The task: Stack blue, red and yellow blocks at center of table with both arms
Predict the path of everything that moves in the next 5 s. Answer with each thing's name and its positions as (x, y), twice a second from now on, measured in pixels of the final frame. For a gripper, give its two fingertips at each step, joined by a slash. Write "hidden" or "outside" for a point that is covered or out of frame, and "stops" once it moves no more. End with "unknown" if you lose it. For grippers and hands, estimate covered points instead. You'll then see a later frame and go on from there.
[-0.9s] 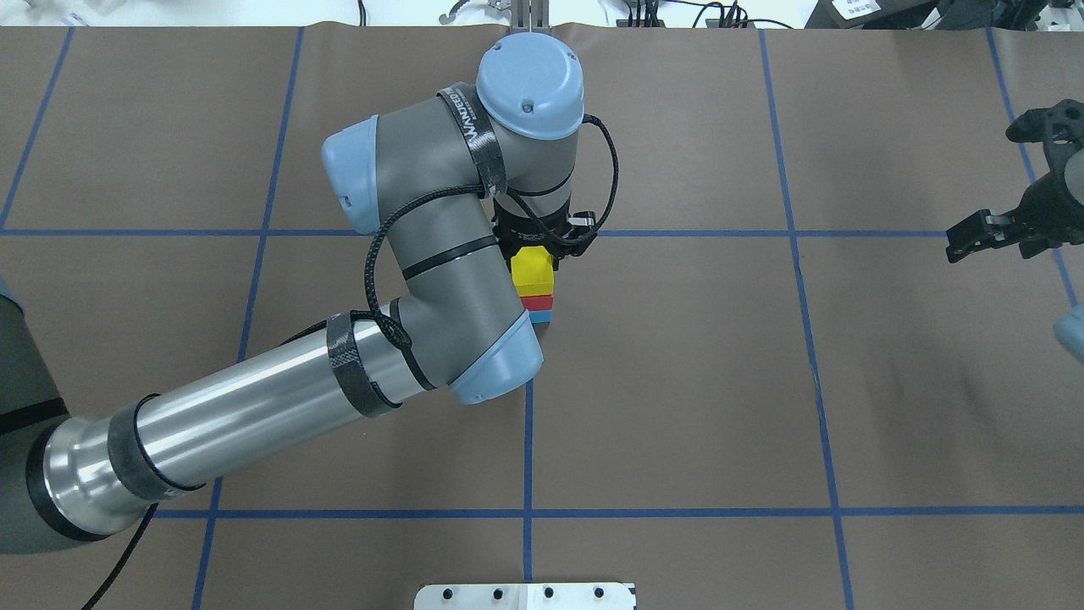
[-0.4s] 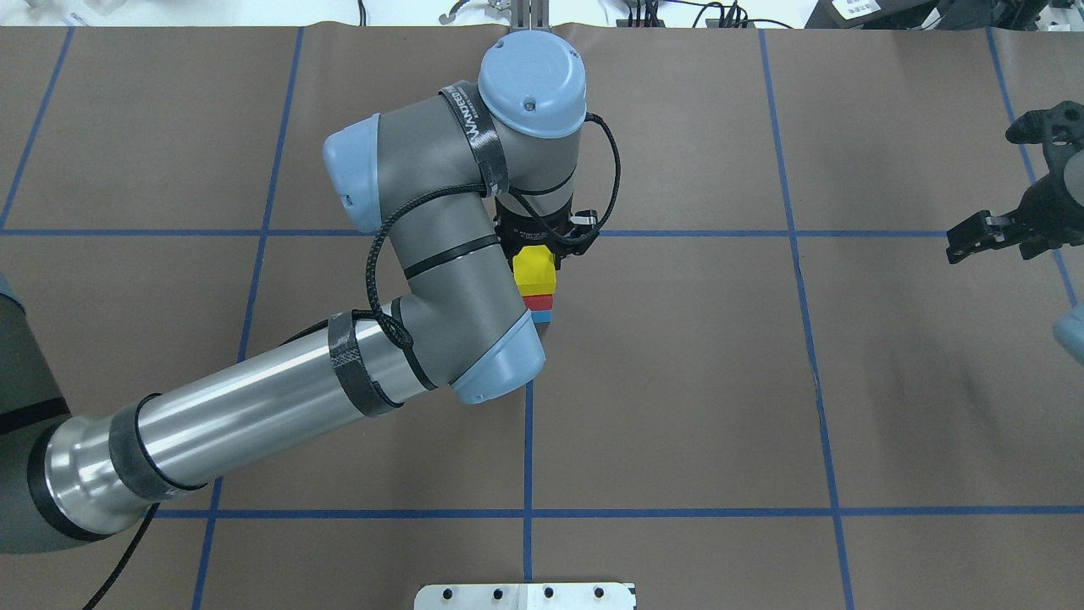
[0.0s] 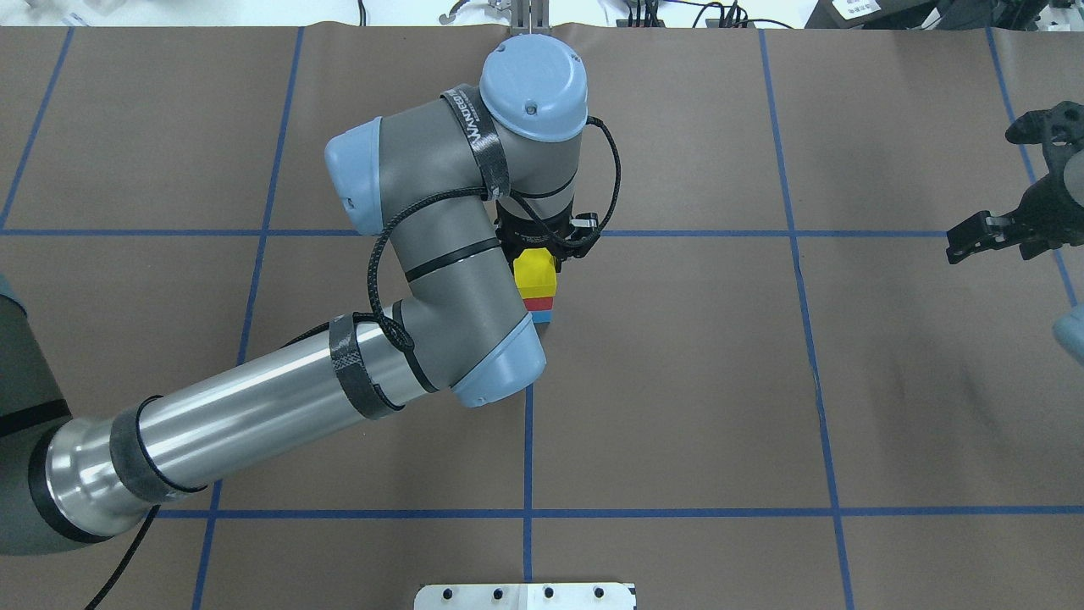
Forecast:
robot's left gripper: (515, 268)/(554, 266) (514, 269)/(554, 267) (515, 269)/(554, 267) (515, 269)/(555, 267) (515, 269)/(554, 267) (506, 268)/(563, 265) (497, 266)/(568, 262) (367, 270)/(442, 277) (110, 248)/(181, 270) outside outside
robot's right gripper: (952, 257)/(1021, 253) (952, 258)/(1020, 253) (953, 257)/(1021, 253) (953, 258)/(1021, 253) (953, 258)/(1021, 253) (953, 258)/(1021, 253) (953, 259)/(1022, 254) (962, 259)/(1031, 254) (1016, 254)/outside (1068, 254)/outside (1072, 253)/outside

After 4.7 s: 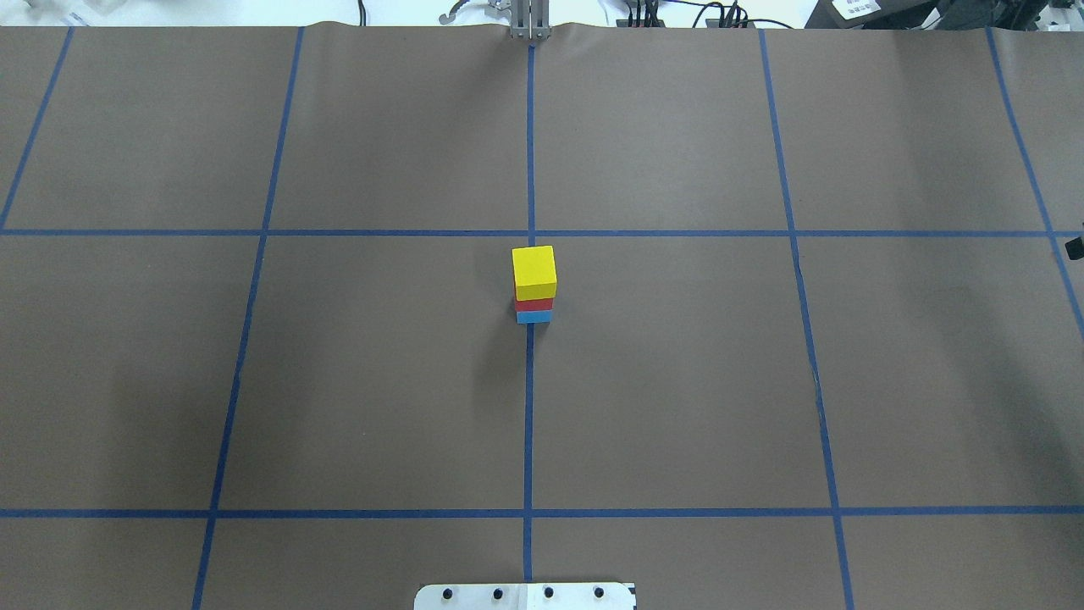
robot's right gripper: (1071, 253)/outside (1072, 253)/outside (1070, 246)/outside (1077, 239)/outside outside outside outside outside outside stops

